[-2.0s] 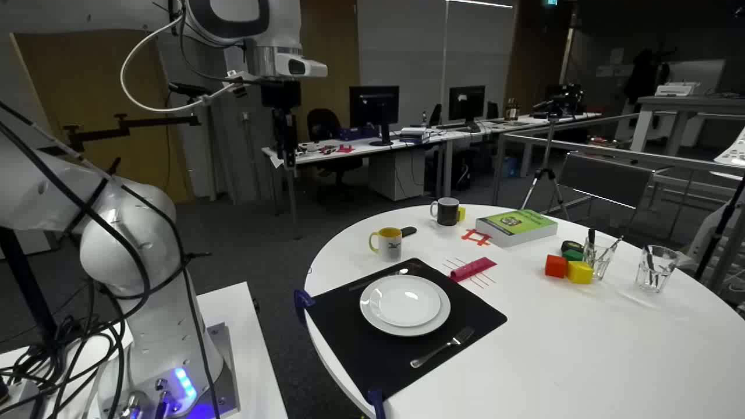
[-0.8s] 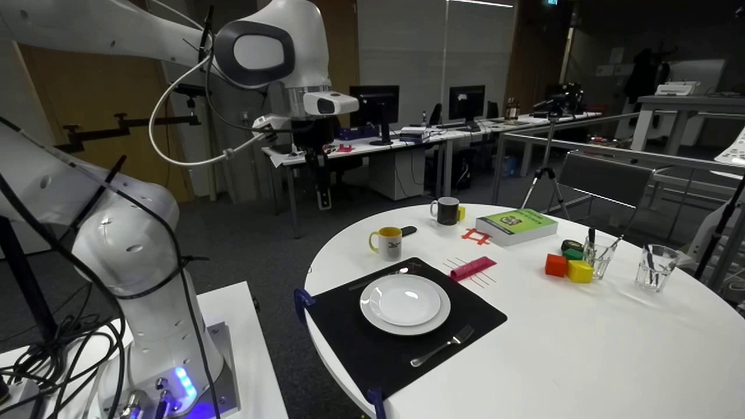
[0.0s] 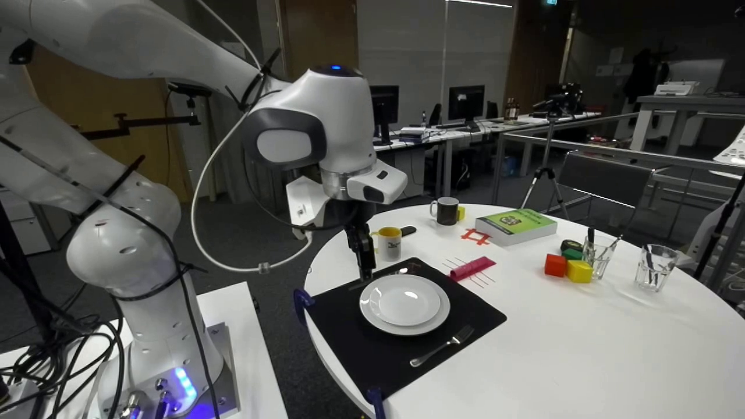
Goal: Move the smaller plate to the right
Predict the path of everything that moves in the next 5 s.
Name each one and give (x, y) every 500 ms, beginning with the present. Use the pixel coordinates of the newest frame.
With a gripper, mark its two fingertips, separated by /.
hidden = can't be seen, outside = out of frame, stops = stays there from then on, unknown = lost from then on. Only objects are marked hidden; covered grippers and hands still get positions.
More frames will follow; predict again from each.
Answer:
gripper: (368, 278)/(356, 249) (368, 279)/(356, 249) (380, 281)/(371, 246) (408, 279)/(392, 250) (418, 292)/(400, 266) (421, 306)/(403, 280) (420, 301)/(402, 274) (420, 310)/(400, 282) (425, 315)/(405, 287) stops

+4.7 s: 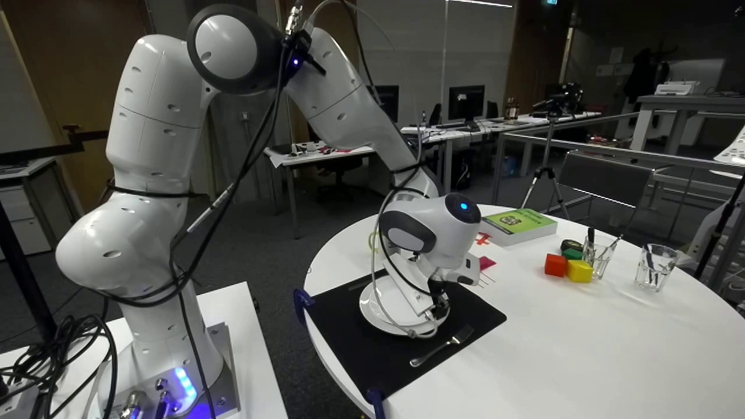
small white plate: (405, 300) (405, 300) (405, 300) (405, 300) (405, 300) (405, 300) (404, 296) (403, 292) (414, 288) (422, 288) (432, 286)
gripper: (429, 318)/(409, 290) (430, 318)/(408, 292) (432, 322)/(408, 296) (434, 320)/(410, 295) (434, 318)/(410, 294) (431, 318)/(409, 294) (423, 316)/(414, 306) (420, 309)/(418, 306) (428, 299)/(427, 297) (437, 303)/(436, 301) (448, 300)/(447, 299)

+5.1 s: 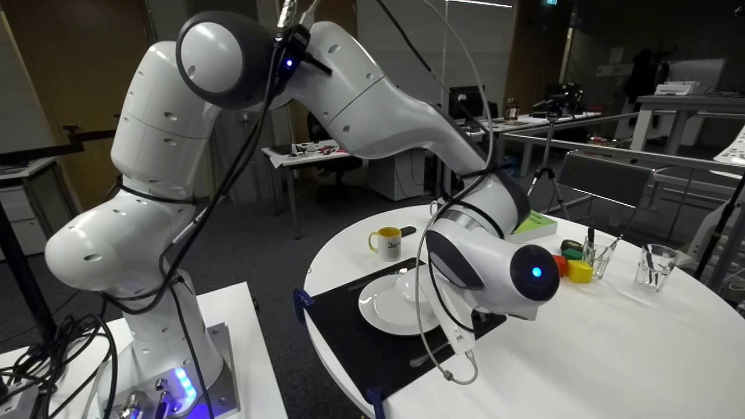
small white plate: (435, 285) (448, 289) (460, 293) (473, 298) (492, 314) (511, 330) (528, 342) (529, 339) (533, 340) (538, 343) (542, 346)
gripper: (454, 299)/(453, 297) (480, 305)/(479, 303) (486, 309)/(486, 308) (486, 312)/(485, 311) (497, 344)/(496, 342) (528, 361)/(528, 359) (545, 372)/(545, 370) (546, 370)/(546, 369) (548, 371)/(548, 369) stops

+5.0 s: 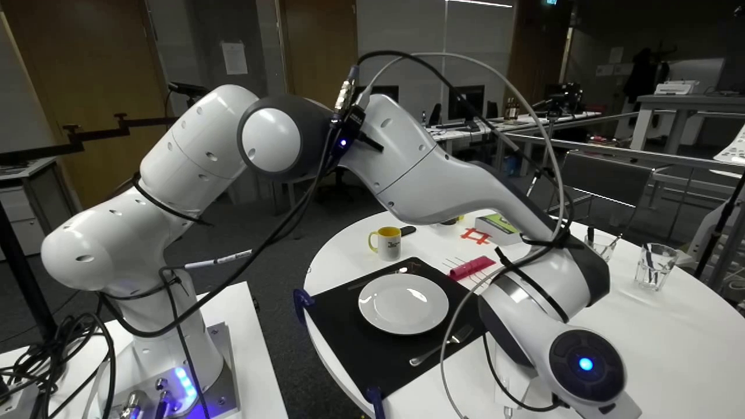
gripper: (553, 372)/(553, 370) (550, 373)/(549, 361) (550, 384)/(548, 347) (564, 374)/(560, 327) (583, 343)/(573, 295) (573, 320)/(558, 275) (552, 301)/(535, 260) (529, 288)/(508, 251) (501, 284)/(476, 252) (485, 284)/(459, 255) (485, 285)/(458, 255)

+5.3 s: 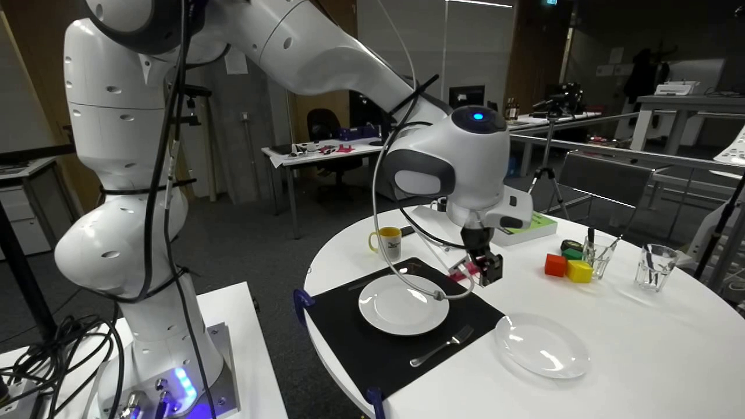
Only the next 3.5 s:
gripper: (485, 285)/(458, 255) (484, 286)/(458, 256) (490, 296)/(457, 269) (508, 323)/(468, 294) (508, 328)/(469, 300) (488, 322)/(454, 294) stops

